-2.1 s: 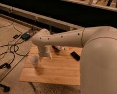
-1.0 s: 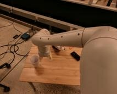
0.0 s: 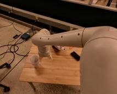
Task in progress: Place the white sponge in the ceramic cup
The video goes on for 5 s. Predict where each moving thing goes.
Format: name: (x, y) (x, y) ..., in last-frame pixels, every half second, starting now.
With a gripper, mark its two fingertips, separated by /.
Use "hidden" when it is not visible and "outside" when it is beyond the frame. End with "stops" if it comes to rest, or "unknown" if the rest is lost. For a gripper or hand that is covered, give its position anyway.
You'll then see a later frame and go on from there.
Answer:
robot's right gripper: (41, 62)/(52, 60) (41, 59)/(52, 57) (37, 53)/(47, 49) (37, 51)/(46, 47) (38, 51)/(46, 47) (38, 50)/(46, 47) (40, 50)/(48, 48) (40, 51)/(48, 49) (41, 52)/(45, 51) (43, 51)/(44, 51) (43, 49)/(43, 49)

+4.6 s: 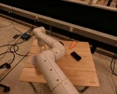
white sponge: (44, 50) (43, 48) (43, 46) (42, 49) (41, 52) (40, 52) (37, 55) (36, 55) (35, 55) (34, 56) (32, 56)
robot's right gripper: (43, 51)/(44, 51) (43, 48)/(43, 48) (43, 47)/(43, 47) (41, 49)/(42, 49) (41, 51)/(41, 51) (39, 51)/(40, 51) (36, 53)/(36, 53) (35, 53)/(35, 53) (35, 53)/(36, 53) (32, 53)/(32, 53) (31, 54)/(32, 54)

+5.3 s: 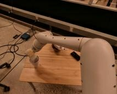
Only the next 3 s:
white sponge: (32, 57) (33, 57) (33, 58) (34, 59) (35, 59) stops
robot's right gripper: (31, 55)/(31, 54) (31, 55)/(31, 55) (32, 57)/(33, 56) (30, 60)/(34, 54) (30, 61)/(36, 52) (30, 61)/(36, 53) (29, 59)/(35, 51)

